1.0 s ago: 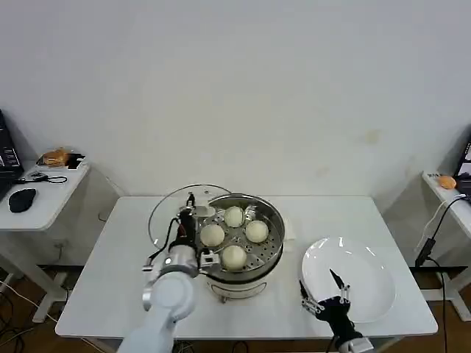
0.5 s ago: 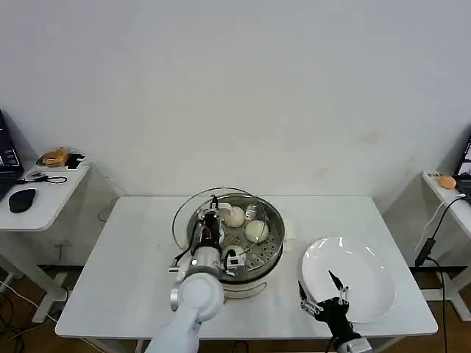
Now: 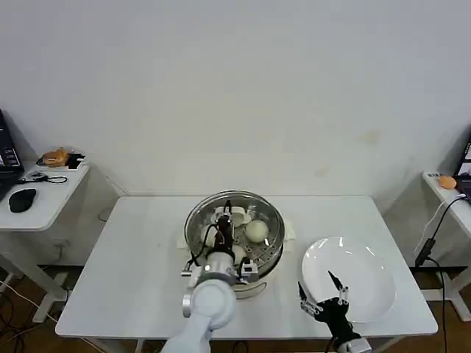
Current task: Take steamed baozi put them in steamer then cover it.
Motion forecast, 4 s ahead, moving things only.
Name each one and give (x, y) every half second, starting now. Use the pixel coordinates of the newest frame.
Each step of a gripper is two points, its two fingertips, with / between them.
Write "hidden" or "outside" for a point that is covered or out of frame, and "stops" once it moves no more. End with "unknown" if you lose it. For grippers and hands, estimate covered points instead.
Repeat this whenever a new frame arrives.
robot's left gripper: (233, 205)/(233, 205) (239, 208)/(239, 208) (237, 198)/(239, 217) (237, 199)/(239, 218) (231, 202)/(237, 221) (204, 211)/(221, 229) (135, 247)/(165, 251) (108, 284)/(138, 281) (105, 298)/(135, 294)
robot's right gripper: (300, 278)/(326, 270) (301, 279)/(327, 270) (300, 279)/(326, 270) (298, 279)/(324, 271) (300, 281)/(325, 272) (304, 282)/(330, 274) (307, 283)/(334, 275) (304, 286)/(330, 276) (302, 287)/(328, 279)

